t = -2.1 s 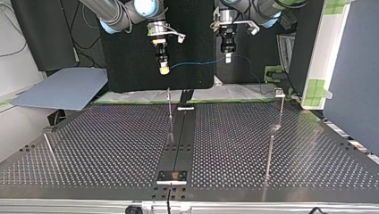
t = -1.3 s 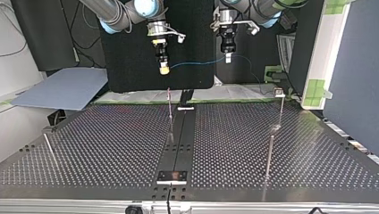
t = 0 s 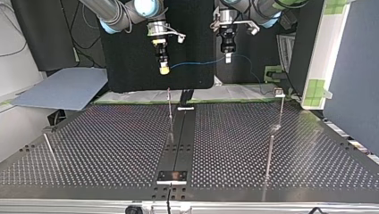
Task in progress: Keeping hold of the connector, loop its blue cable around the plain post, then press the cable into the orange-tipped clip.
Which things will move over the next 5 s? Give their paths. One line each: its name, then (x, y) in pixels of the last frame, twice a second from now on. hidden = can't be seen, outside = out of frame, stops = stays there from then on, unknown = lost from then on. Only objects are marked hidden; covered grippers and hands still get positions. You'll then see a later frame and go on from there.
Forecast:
blue cable with connector: (232, 58) (232, 58) (232, 57) (232, 58) (233, 57) (233, 56) (234, 54) (233, 59) (232, 66) (231, 73) (238, 88)
robot's left gripper: (228, 62) (228, 62) (228, 62) (228, 62) (229, 61) (230, 57) (233, 57) (233, 58) (233, 62) (239, 75) (244, 93)
robot's right gripper: (165, 70) (165, 70) (165, 70) (165, 70) (165, 71) (166, 64) (166, 64) (166, 64) (167, 70) (169, 88) (173, 105)

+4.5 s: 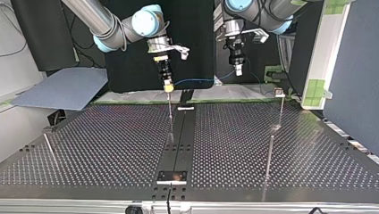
blue cable with connector: (231, 73) (238, 88) (246, 104) (252, 119) (258, 132) (263, 145) (261, 151) (255, 147) (248, 145) (244, 143) (240, 138)
robot's left gripper: (239, 75) (244, 93) (265, 110) (304, 134) (314, 149) (317, 162) (316, 169) (294, 163) (281, 154) (282, 150) (273, 146)
robot's right gripper: (169, 88) (173, 105) (176, 110) (176, 117) (180, 131) (183, 138) (188, 141) (187, 136) (189, 120) (187, 109) (187, 100)

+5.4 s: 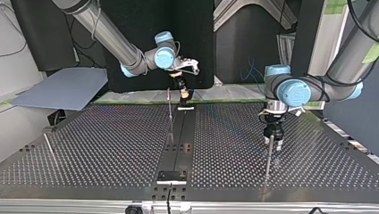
blue cable with connector: (239, 137) (238, 137) (237, 136) (235, 132) (232, 128) (230, 124) (231, 124) (234, 125) (237, 125) stops
robot's right gripper: (185, 92) (180, 85) (174, 80) (168, 65) (162, 55) (158, 53) (155, 55) (157, 69) (153, 77) (146, 83) (148, 77)

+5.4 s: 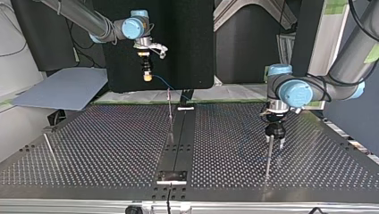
blue cable with connector: (240, 124) (242, 124) (243, 124) (245, 124) (246, 124) (247, 124) stops
robot's left gripper: (276, 145) (282, 140) (287, 136) (298, 137) (289, 133) (283, 132) (287, 133) (287, 126) (304, 130) (307, 139) (287, 143)

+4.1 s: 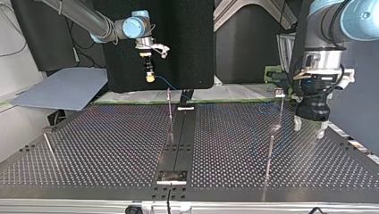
robot's left gripper: (311, 133) (303, 140) (284, 144) (267, 131) (272, 123) (277, 123) (290, 120) (286, 120) (266, 129) (244, 132) (237, 135)

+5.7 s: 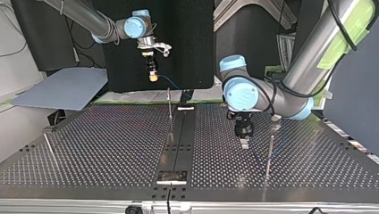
robot's left gripper: (247, 143) (250, 146) (254, 145) (250, 140) (255, 140) (256, 137) (255, 134) (248, 127) (242, 120) (236, 115) (225, 109)

